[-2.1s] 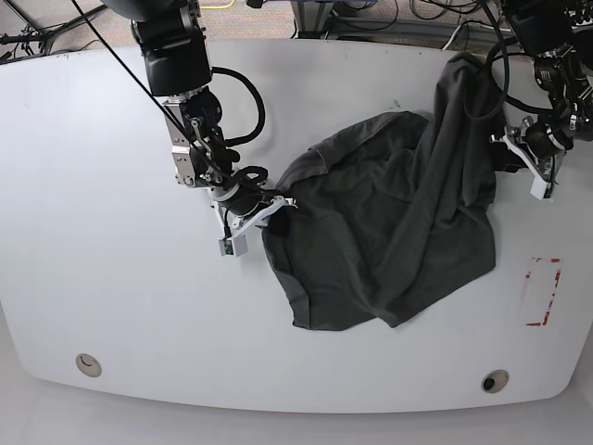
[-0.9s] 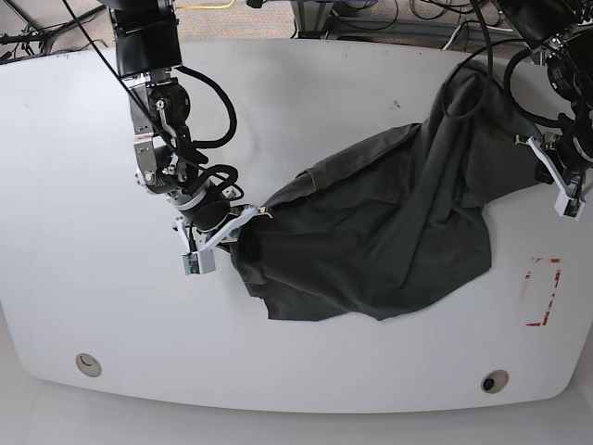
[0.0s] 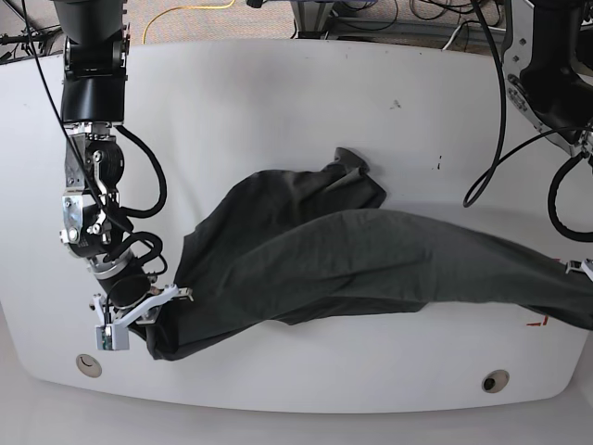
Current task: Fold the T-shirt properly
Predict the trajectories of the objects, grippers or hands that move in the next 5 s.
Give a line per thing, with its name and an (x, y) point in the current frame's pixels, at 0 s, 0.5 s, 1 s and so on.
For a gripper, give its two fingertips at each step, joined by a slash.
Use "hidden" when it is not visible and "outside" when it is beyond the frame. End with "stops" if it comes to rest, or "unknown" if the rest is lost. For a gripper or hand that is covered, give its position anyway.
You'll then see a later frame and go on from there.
dark grey T-shirt: (347, 260) (347, 335) (368, 387) (349, 343) (355, 260) (364, 199) (371, 178) stops
robot's left gripper: outside outside outside outside outside (584, 138)/(583, 138) (582, 115)/(579, 115) outside/(566, 136) outside/(566, 222) (548, 245)/(519, 250) (545, 237)/(518, 242)
robot's right gripper: (173, 344)/(172, 344) (149, 421)/(148, 421) outside (119, 387)/(118, 387) (148, 278)/(147, 278) (174, 203)/(173, 203) (176, 176)/(175, 176) (177, 177)/(176, 176) (177, 179)/(176, 179) (177, 186)/(176, 186) (177, 187)/(175, 187)

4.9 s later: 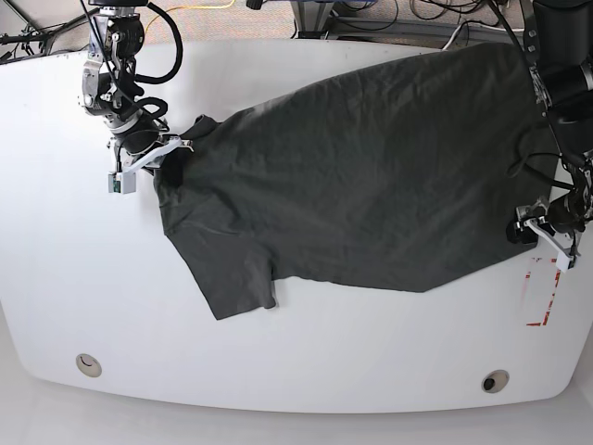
dark grey T-shirt: (372, 175) (372, 175) (372, 175) (371, 175) (371, 174) (371, 189) (349, 263) (317, 354) (314, 391) (322, 378) (312, 275)
robot's left gripper: (541, 240)/(513, 245) (557, 229)/(530, 234) (540, 238)/(512, 243) (503, 246)/(495, 247) (500, 245)/(498, 245) (525, 288)/(524, 288) (546, 356)/(544, 356) (589, 441)/(588, 442) outside outside (563, 303)/(562, 303)
robot's right gripper: (176, 187)/(175, 187) (176, 187)/(175, 187) (177, 187)/(176, 187) (180, 187)/(179, 186) (179, 192)/(178, 192) (138, 223)/(137, 223) (102, 305)/(101, 305) (67, 402)/(66, 402) outside (34, 414)/(33, 415) (91, 266)/(90, 266)

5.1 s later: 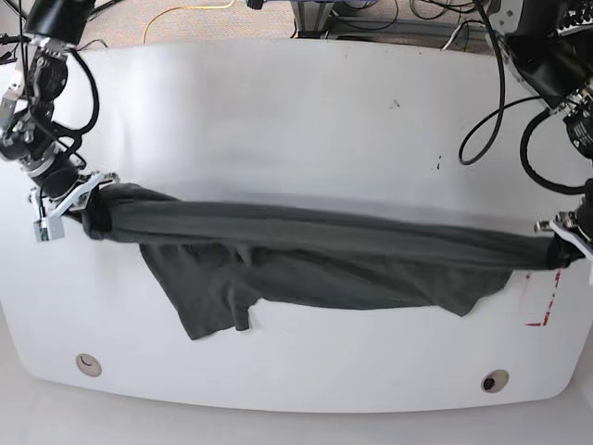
dark grey T-shirt: (310, 255) (324, 199) (331, 182) (338, 167) stops
robot's left gripper: (556, 277)/(555, 277) (551, 187)/(550, 187) (559, 156)/(558, 156) (565, 143)/(554, 141) (576, 148)/(548, 140) outside/(584, 195) outside outside/(582, 184) outside/(584, 182) outside/(584, 182) (585, 194)/(558, 195)
robot's right gripper: (102, 239)/(101, 239) (135, 171)/(134, 171) (151, 122)/(150, 122) (167, 94)/(150, 94) (174, 82)/(150, 83) (160, 110)/(137, 110) (173, 99)/(149, 101) (159, 148)/(134, 148) (157, 179)/(133, 178) (186, 187)/(162, 188) (180, 186)/(179, 186)

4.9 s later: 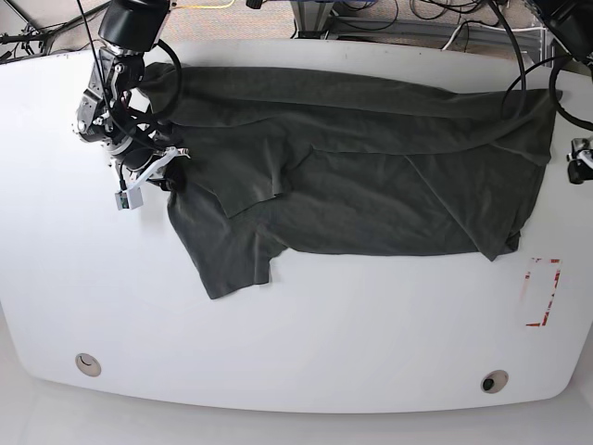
dark grey T-shirt: (338, 166) (339, 166) (339, 166) (339, 166) (339, 166) (338, 163) (339, 159) (341, 157) (324, 201) (287, 264) (176, 278)
robot's left gripper: outside/(574, 189) (560, 221)/(532, 227) (557, 219)/(525, 229) (536, 224)/(504, 231) (517, 225)/(502, 228) (509, 224)/(508, 224) (521, 226)/(520, 227) (544, 247)/(543, 247) (528, 295)/(528, 296) (555, 369)/(551, 369) (574, 418)/(570, 418)
robot's right gripper: (181, 186)/(176, 186) (188, 186)/(187, 186) (188, 186)/(187, 186) (188, 186)/(187, 186) (188, 186)/(188, 186) (187, 179)/(186, 179) (187, 175)/(186, 175) (177, 192)/(176, 192) (147, 243)/(146, 243) (92, 320)/(90, 321) (50, 395)/(49, 395)

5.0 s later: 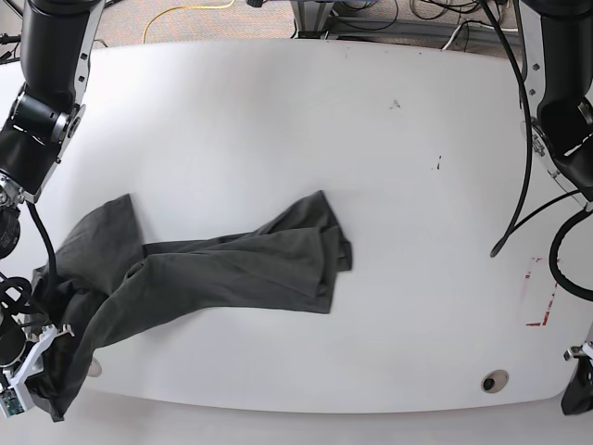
dark grey T-shirt: (176, 278) (181, 276) (181, 275) (181, 273) (181, 272) (181, 272) (181, 271) (211, 250) (262, 228) (274, 223) (275, 222)
robot's left gripper: (574, 418)/(570, 418) (516, 323)/(493, 323) (379, 281)/(351, 275) (337, 251)/(310, 247) (299, 244)/(275, 243) (281, 246)/(261, 248) (269, 246)/(267, 246) (319, 219)/(317, 219) (414, 195)/(412, 195) (454, 213)/(431, 204) (511, 233)/(490, 233)
robot's right gripper: (50, 395)/(49, 395) (74, 359)/(73, 359) (81, 341)/(80, 341) (69, 327)/(68, 327) (78, 318)/(77, 318) (80, 318)/(79, 319) (82, 312)/(81, 312) (71, 312)/(70, 313) (83, 299)/(82, 299) (101, 285)/(100, 285) (104, 283)/(103, 284)

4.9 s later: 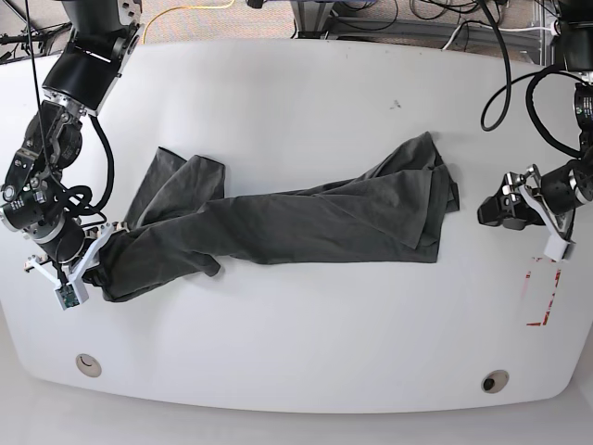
dark grey T-shirt: (275, 222) (275, 222) (275, 222) (275, 222) (275, 222) (280, 225) (297, 233) (300, 258) (297, 303) (311, 360) (335, 406)
robot's left gripper: (506, 233)/(485, 230) (487, 239)/(466, 241) (449, 236)/(426, 238) (429, 244)/(406, 246) (412, 242)/(402, 243) (417, 243)/(417, 243) (449, 264)/(448, 264) (470, 327)/(469, 327) (520, 403)/(519, 403) outside outside
robot's right gripper: (105, 284)/(104, 284) (104, 283)/(103, 284) (108, 284)/(107, 285) (108, 284)/(107, 285) (109, 284)/(108, 285) (109, 284)/(108, 284) (91, 283)/(90, 283) (77, 311)/(76, 311) (64, 373)/(63, 373) outside outside

